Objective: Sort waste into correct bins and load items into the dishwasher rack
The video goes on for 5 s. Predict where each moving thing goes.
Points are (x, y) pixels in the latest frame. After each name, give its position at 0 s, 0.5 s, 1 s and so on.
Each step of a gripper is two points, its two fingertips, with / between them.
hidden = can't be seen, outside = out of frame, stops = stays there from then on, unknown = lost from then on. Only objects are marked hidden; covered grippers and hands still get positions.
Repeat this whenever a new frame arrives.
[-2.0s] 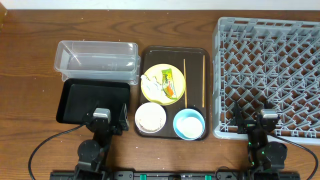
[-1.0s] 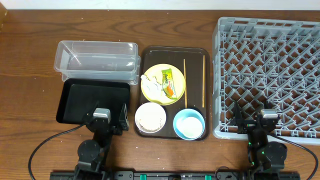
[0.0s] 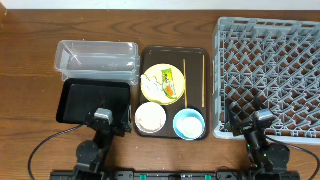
white cup: (191, 127) (191, 127) (191, 127) (191, 127) (178, 107) (170, 98) (191, 90) (227, 73) (266, 85) (261, 96) (259, 96)
robot's left gripper: (104, 101)/(129, 105) (103, 96)/(130, 99) (149, 101)/(166, 107) (178, 120)/(187, 125) (176, 112)/(177, 112) (159, 94)/(159, 94) (161, 99)/(162, 99) (147, 102)/(159, 101) (141, 101)/(155, 100) (141, 102)/(155, 100) (139, 103)/(153, 102)
robot's right gripper: (226, 105)/(252, 98) (231, 96)/(259, 92) (226, 87)/(251, 84) (225, 91)/(250, 88) (224, 91)/(249, 88) (189, 111)/(194, 87) (168, 110)/(170, 96) (228, 84)/(240, 84) (260, 91)/(274, 97) (254, 93)/(271, 103) (241, 75)/(262, 85)

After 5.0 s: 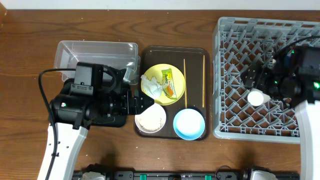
pale pink bowl: (150, 118) (150, 118) (150, 118) (149, 116) (133, 100) (119, 97) (113, 91) (110, 90) (126, 100) (146, 113) (154, 116)
green snack wrapper: (169, 84) (169, 84) (169, 84) (171, 79) stops
yellow plate: (163, 84) (163, 84) (163, 84) (166, 80) stops
white rice: (150, 120) (150, 120) (150, 120) (149, 118) (132, 102) (111, 110) (105, 108) stops
robot's left gripper: (139, 103)/(153, 102) (148, 108)/(162, 109) (160, 111)/(166, 110) (164, 115)/(164, 115) (141, 93)/(141, 93) (118, 90)/(118, 90) (109, 86)/(109, 85) (107, 84)/(107, 84) (127, 94)/(128, 94) (161, 113)/(161, 114) (154, 103)/(171, 105)
robot's right gripper: (241, 75)/(262, 85) (227, 79)/(250, 81) (227, 81)/(249, 84) (227, 81)/(249, 84) stops

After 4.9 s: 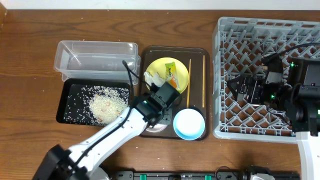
crumpled white napkin: (155, 82) hidden hidden (138, 62) (127, 63) (120, 64) (121, 64) hidden hidden (121, 64) hidden
green snack wrapper: (173, 77) (173, 77) (173, 77) (173, 77) (173, 77) hidden (170, 78) (170, 78) (171, 80) (173, 83) (149, 63)
robot's left gripper: (153, 112)/(168, 113) (145, 79)/(161, 80) (152, 85)/(158, 85) (149, 75)/(149, 75) (113, 59)/(129, 56) (163, 79)/(177, 82) (166, 80)/(166, 80) (143, 59)/(148, 59) (159, 82)/(174, 80) (167, 85)/(168, 85) (149, 64)/(150, 64)

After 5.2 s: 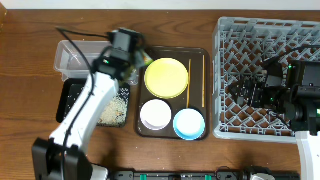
green snack wrapper: (141, 56) (115, 65) stops
robot's left gripper: (129, 57)/(130, 56) (110, 69)/(126, 64) (109, 72)/(135, 74) (91, 80)/(121, 82) (86, 96)/(114, 97) (96, 101)/(121, 103) stops
robot's right gripper: (229, 88)/(253, 92) (229, 88)/(253, 92) (229, 87)/(253, 91) (229, 87)/(253, 91) (229, 87)/(253, 91) (229, 87)/(253, 91) (229, 87)/(253, 91) (229, 83)/(253, 86) (211, 89)/(229, 89) (170, 102)/(182, 96) (168, 109)/(172, 107)

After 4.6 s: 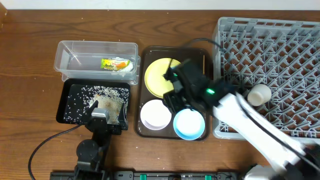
pale pink bowl: (155, 114) (155, 116) (180, 102) (244, 66) (278, 49) (265, 58) (258, 62) (255, 62) stops
light blue bowl: (189, 124) (189, 124) (189, 124) (189, 124) (189, 124) (189, 124) (189, 124) (188, 124) (190, 111) (226, 60) (307, 49)
wooden chopstick: hidden hidden (189, 84) (189, 84) (189, 84) (189, 84) (189, 84) (189, 84) (189, 83) (190, 77) (190, 77)
robot's right gripper: (164, 103)/(175, 97) (168, 109)/(172, 107) (169, 109)/(169, 109) (248, 57)/(248, 57) (298, 54)/(298, 54) (267, 57)/(278, 57) (216, 63)/(231, 60) (190, 109)/(202, 104) (198, 112)/(198, 112) (260, 48)/(260, 48) outside

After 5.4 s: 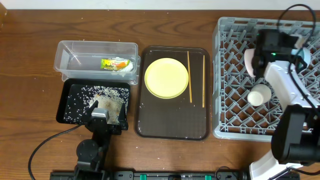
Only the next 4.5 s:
light blue bowl: (297, 58) (294, 58) (291, 57) (292, 60) (292, 56) (293, 46) hidden hidden hidden (276, 75)
robot's right gripper: (294, 63)/(306, 65) (268, 49)/(288, 51) (292, 65)/(306, 74) (290, 75)/(292, 77) (316, 66)/(316, 66) (317, 54)/(318, 55) (304, 65)/(307, 65) (280, 64)/(295, 64) (228, 57)/(246, 55) (176, 87)/(189, 87)

